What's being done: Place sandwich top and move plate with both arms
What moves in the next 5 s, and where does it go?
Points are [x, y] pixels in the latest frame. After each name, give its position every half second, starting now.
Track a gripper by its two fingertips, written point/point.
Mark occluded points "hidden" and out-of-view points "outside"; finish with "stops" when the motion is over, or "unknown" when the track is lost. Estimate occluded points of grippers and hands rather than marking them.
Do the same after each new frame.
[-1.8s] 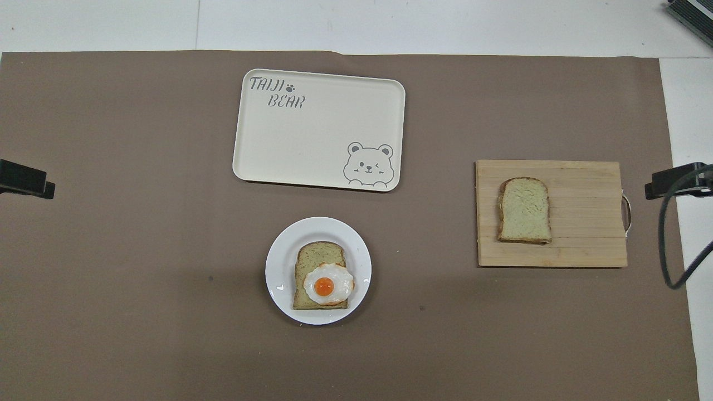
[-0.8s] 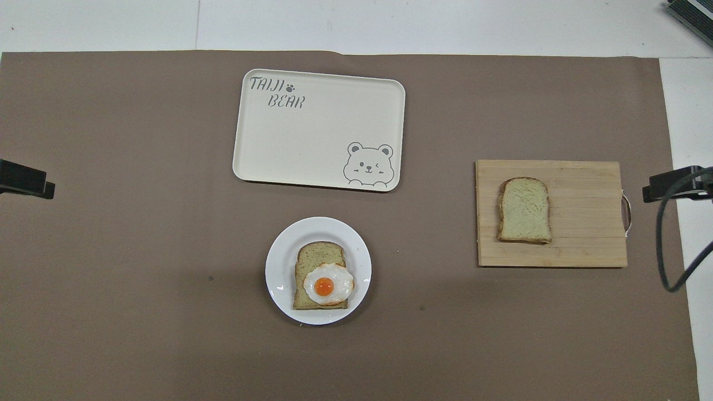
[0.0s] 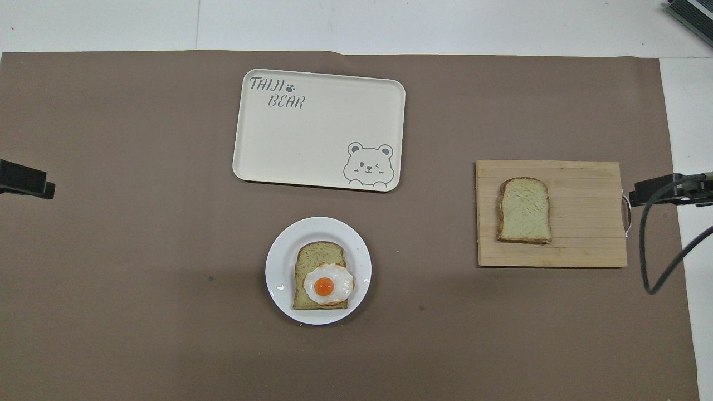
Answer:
robot's right gripper: [698, 199]/[636, 199] [651, 197]/[598, 202] [640, 197]/[589, 201] [633, 197]/[583, 200] [600, 201]/[556, 203] [577, 210]/[537, 208] [582, 213]/[544, 210] [575, 209]/[540, 205] [560, 210]/[527, 205] [550, 212]/[525, 208] [543, 210]/[531, 209]

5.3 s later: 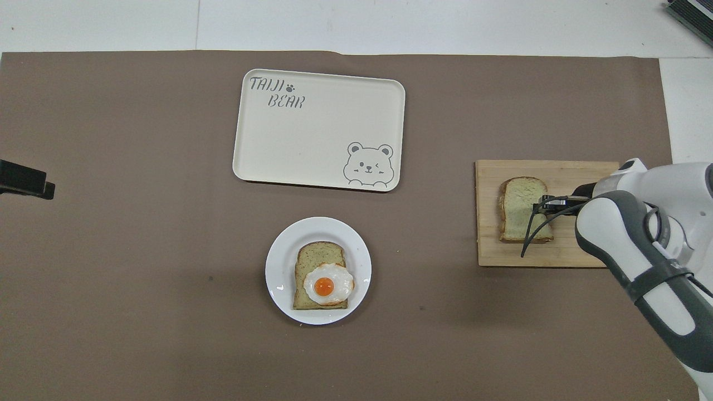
plain bread slice: [526, 209] [522, 206] [505, 217] [442, 233] [377, 251] [345, 268] [321, 285] [322, 279] stops
robot's left gripper: [45, 192]/outside [45, 192]/outside [45, 192]/outside [45, 192]/outside [45, 192]/outside [45, 192]/outside [45, 192]/outside [45, 192]/outside [75, 202]/[17, 203] [178, 220]/[143, 222] [234, 255]/[212, 254]
robot's right gripper: [541, 209]/[534, 208] [540, 203]/[536, 203] [535, 214]/[530, 214] [460, 231]/[455, 231] [401, 249]/[395, 249] [368, 266]/[363, 266] [341, 283]/[336, 283] [345, 276]/[337, 275] [401, 238]/[365, 235] [480, 213]/[435, 211] [542, 230]/[492, 227]

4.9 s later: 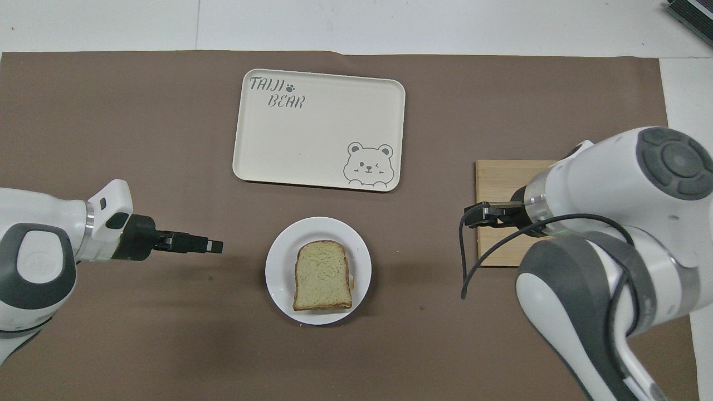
plain bread slice: [323, 275] [323, 275] [324, 276] [323, 271] [306, 239] [304, 194] [313, 161] [327, 142] [331, 139] [325, 136] [325, 136]
round white plate: [319, 271] [319, 271] [319, 271] [318, 266] [300, 235] [297, 191] [307, 158] [321, 140] [324, 136] stops
bread slice with fried egg: [322, 276] [322, 276] [323, 276] [322, 272] [306, 241] [305, 197] [313, 165] [326, 147] [330, 143] stops
robot's left gripper: [220, 246]/[196, 244] [264, 269]/[243, 270] [288, 276]/[281, 277] [286, 275]/[285, 275] [268, 246]/[267, 246] [264, 200]/[264, 201] [273, 170]/[272, 171] [288, 150]/[287, 151] [292, 145]/[290, 146] [279, 122]/[256, 132] [216, 111]/[179, 121]
robot's right gripper: [521, 224]/[473, 222] [600, 231]/[548, 226] [682, 220]/[627, 217] outside/[658, 201] outside/[656, 198] outside/[660, 194] [691, 199]/[626, 198] [703, 198]/[638, 198] [709, 199]/[644, 198] stops

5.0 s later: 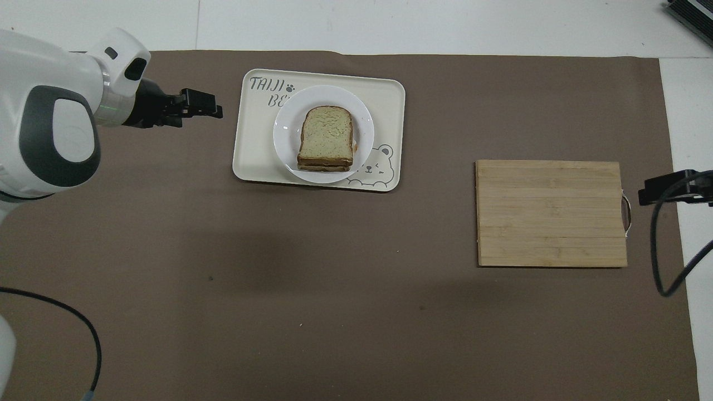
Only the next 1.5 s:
robot's left gripper: [216, 111]/[178, 121] [138, 150]/[84, 148] [137, 173]/[82, 169] [94, 172]/[33, 171]

